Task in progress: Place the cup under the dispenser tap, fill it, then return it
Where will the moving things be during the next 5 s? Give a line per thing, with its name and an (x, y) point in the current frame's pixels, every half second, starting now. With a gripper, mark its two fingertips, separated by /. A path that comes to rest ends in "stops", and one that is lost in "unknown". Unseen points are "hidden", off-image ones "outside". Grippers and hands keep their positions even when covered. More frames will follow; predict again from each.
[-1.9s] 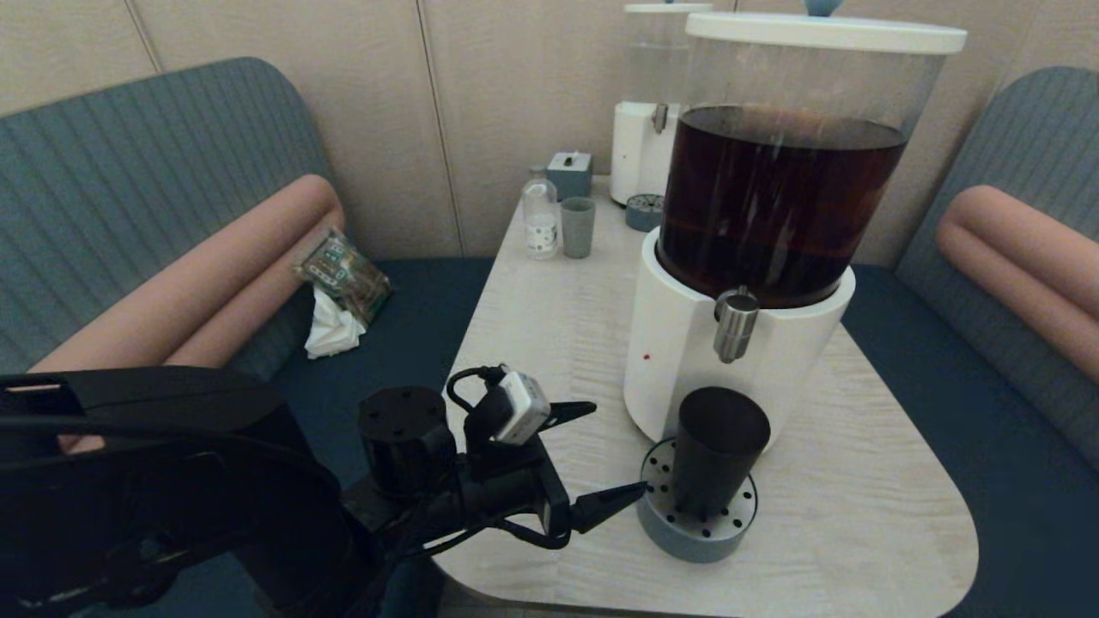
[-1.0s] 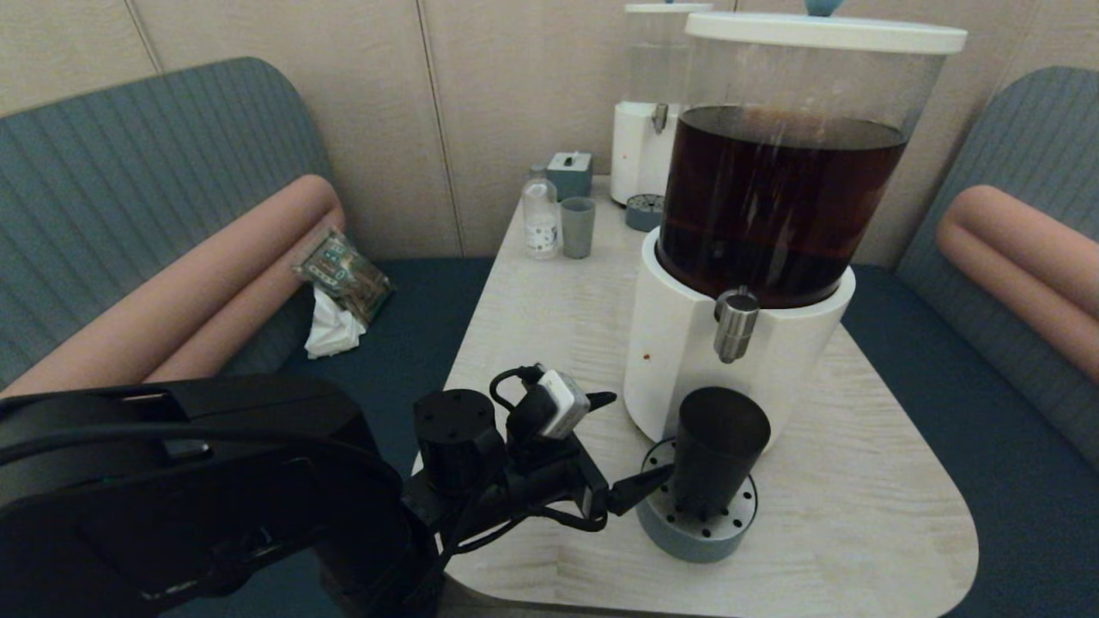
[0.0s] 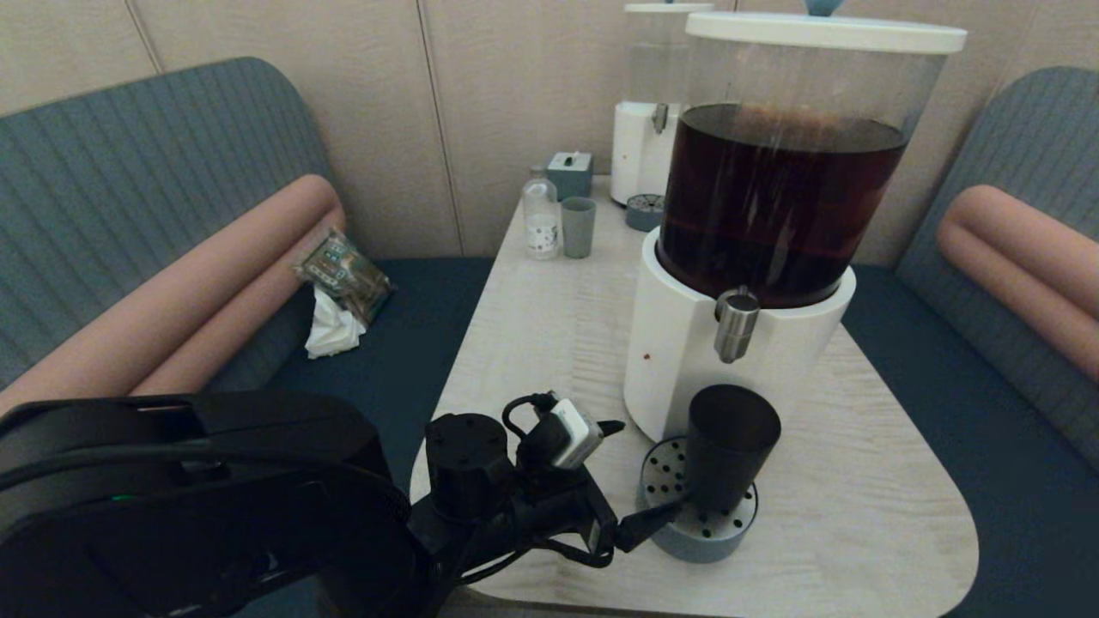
dark plastic cup: (728, 446) (728, 446) (728, 446) (728, 446) (728, 446) (728, 446) (728, 446) (728, 446) (728, 446) (724, 443) (681, 423)
robot's left gripper: (624, 424)/(682, 501) (646, 433)/(707, 519) (652, 414)/(717, 496) (658, 409)/(724, 488) (670, 409)/(736, 490) (678, 404)/(745, 483) (686, 398)/(755, 476) (695, 396)/(765, 473) (700, 392)/(771, 470) (712, 407)/(757, 456) (703, 420)/(743, 464)

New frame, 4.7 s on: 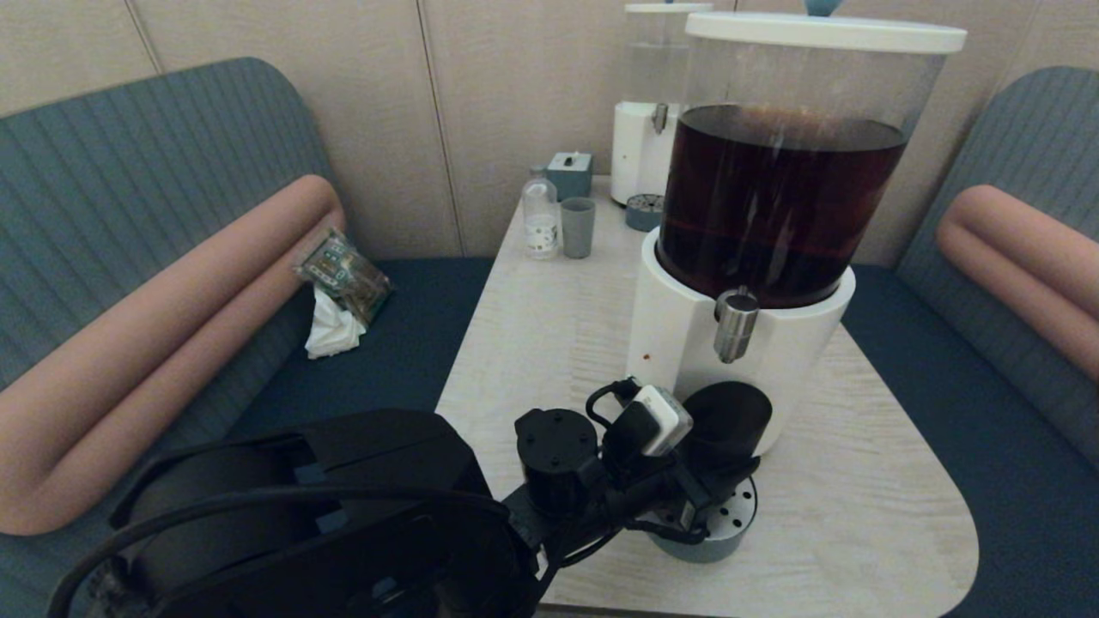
dark plastic cup: (721, 441) (646, 407) (570, 374) (502, 339) (489, 319) (497, 324) (500, 330) stops
robot's left gripper: (714, 410)/(754, 454) (689, 429)/(730, 475) (599, 393)/(641, 428) (489, 316)/(528, 331) (478, 297)/(513, 307) (488, 310)/(521, 319) (491, 316)/(524, 324) (485, 316)/(529, 327) (476, 318)/(531, 332) (456, 328)/(518, 344) (418, 310)/(492, 327)

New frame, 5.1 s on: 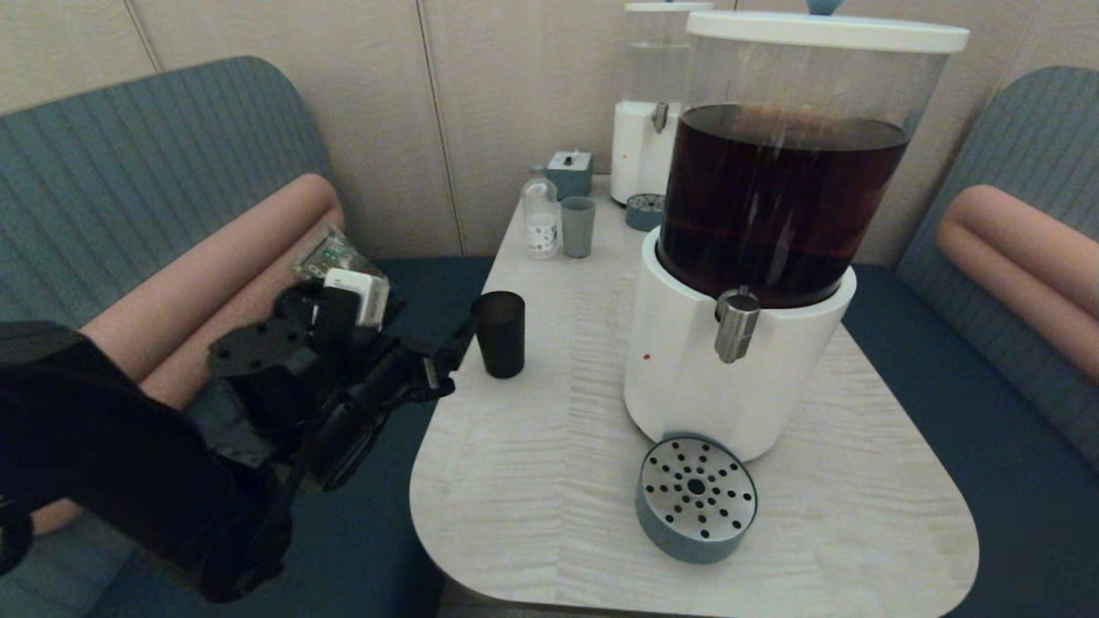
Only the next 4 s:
robot's left gripper: (405, 301)/(474, 317) (301, 226)/(305, 227) outside outside outside outside outside stops

